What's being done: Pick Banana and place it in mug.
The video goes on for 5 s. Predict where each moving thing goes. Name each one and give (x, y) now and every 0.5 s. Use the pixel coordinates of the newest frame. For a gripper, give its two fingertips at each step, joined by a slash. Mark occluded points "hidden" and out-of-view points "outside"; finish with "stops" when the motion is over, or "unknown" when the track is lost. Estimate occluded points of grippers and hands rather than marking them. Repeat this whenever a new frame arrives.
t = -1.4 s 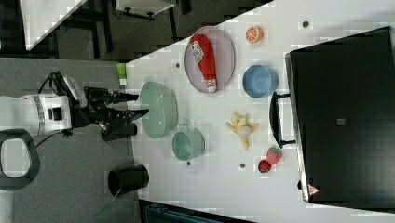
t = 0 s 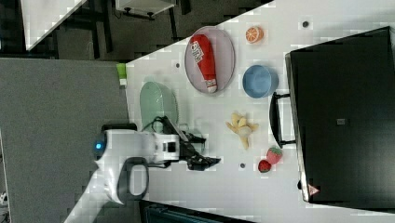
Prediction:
yellow plush peeled banana: (242, 129) (242, 129) (242, 130) (243, 134) (232, 132) (218, 132) (188, 140) (159, 148) (144, 154) (158, 153) (173, 152)
black robot gripper: (220, 160)/(206, 140) (234, 141)/(223, 134) (246, 131)/(237, 131) (255, 136)/(246, 135) (242, 133)/(234, 133) (226, 133)/(218, 132) (196, 141)/(188, 140) (166, 150)/(159, 148) (150, 156)/(143, 153) (163, 157)/(154, 151) (175, 158)/(166, 148)

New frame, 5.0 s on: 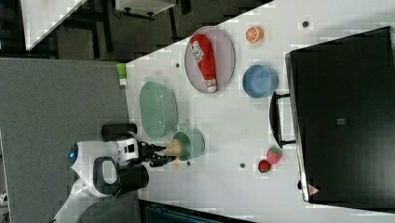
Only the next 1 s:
yellow plush peeled banana: (174, 152) (180, 150) (185, 148)
black robot gripper: (176, 158)/(167, 148) (158, 154)/(145, 141) (141, 150)/(124, 135)

